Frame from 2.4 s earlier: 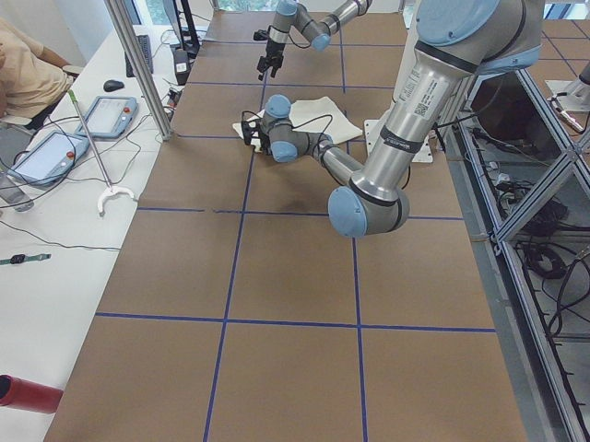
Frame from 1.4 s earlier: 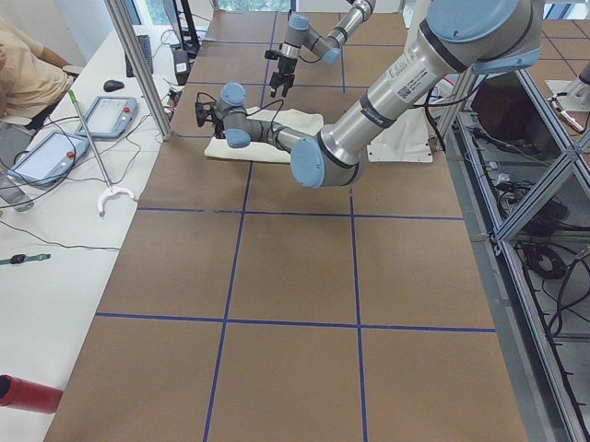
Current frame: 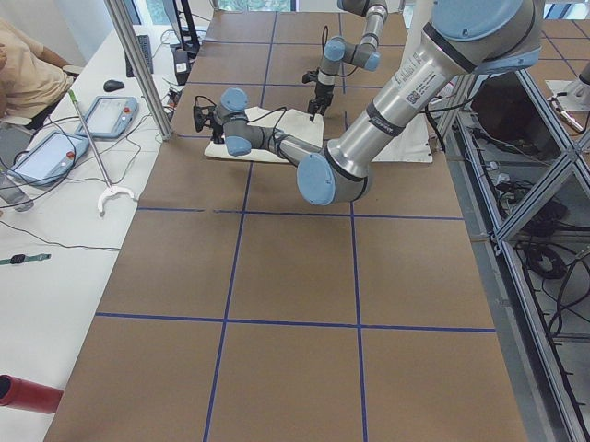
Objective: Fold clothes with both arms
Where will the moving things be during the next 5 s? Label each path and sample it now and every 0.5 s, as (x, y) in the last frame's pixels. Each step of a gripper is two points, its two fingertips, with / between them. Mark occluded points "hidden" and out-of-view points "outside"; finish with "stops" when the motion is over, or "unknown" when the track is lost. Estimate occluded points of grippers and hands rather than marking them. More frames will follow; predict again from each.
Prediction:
cream cloth garment: (267, 135) (267, 135) (269, 134) (270, 134) (272, 132) (273, 132) (273, 132) (273, 132) (292, 129) (295, 127) (286, 128)
robot's left gripper: (213, 140)/(212, 129) (213, 139)/(212, 129) (214, 139)/(213, 129) (236, 131)/(234, 121) (299, 147)/(295, 137) (326, 157)/(321, 147) (331, 159)/(325, 151) (329, 153)/(329, 152) (341, 129)/(341, 129) (340, 110)/(340, 110) (292, 111)/(292, 110)
robot's right gripper: (312, 121)/(321, 116) (312, 121)/(320, 118) (315, 118)/(316, 118) (317, 112)/(317, 111) (318, 109)/(319, 109) (318, 109)/(319, 109) (318, 109)/(319, 109) (318, 109)/(319, 108) (333, 98)/(334, 97) (334, 82)/(335, 82) (291, 85)/(292, 85)

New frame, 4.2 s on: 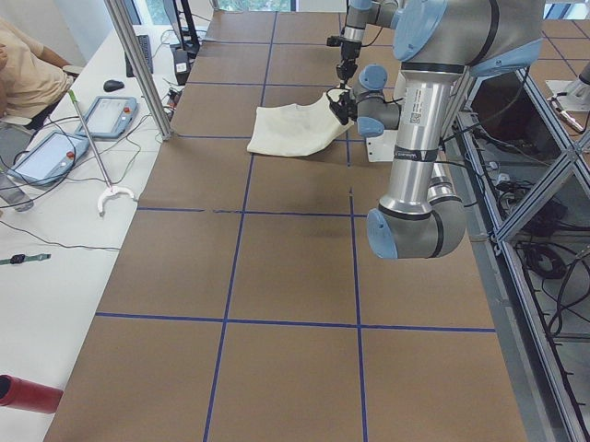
cream cloth garment: (301, 127) (291, 127) (282, 128) (274, 128) (270, 128) stops
robot's left gripper: (345, 116)/(345, 116) (318, 110)/(318, 110) (276, 116)/(276, 116) (253, 130)/(253, 130) (229, 141)/(229, 140) (218, 147)/(214, 126) (202, 182)/(206, 159) (163, 239)/(179, 215) (153, 254)/(174, 228) (184, 273)/(203, 245) (199, 287)/(218, 260)
robot's right gripper: (341, 90)/(342, 90) (316, 80)/(317, 80) (279, 87)/(280, 87) (264, 93)/(265, 93) (245, 94)/(251, 93) (235, 78)/(247, 76) (237, 54)/(246, 50) (247, 17)/(251, 12) (257, 23)/(259, 18) (260, 24)/(262, 19) (266, 30)/(267, 23)

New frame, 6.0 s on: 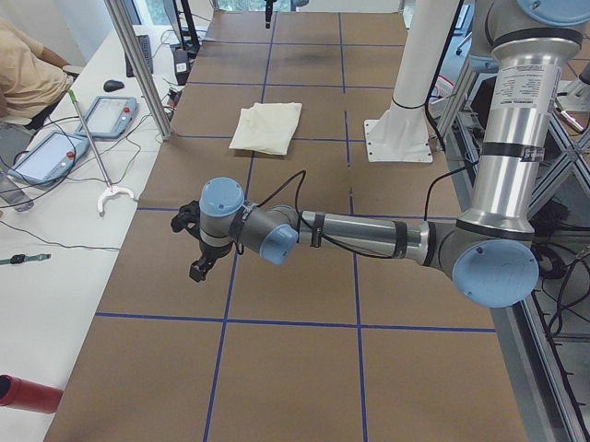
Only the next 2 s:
robot's left gripper: (202, 277)/(224, 254) (204, 273)/(226, 251) (209, 265)/(231, 243) (204, 256)/(227, 235) (202, 247)/(225, 227)
robot's right gripper: (268, 30)/(269, 22) (266, 30)/(267, 23) (260, 32)/(261, 25) stops

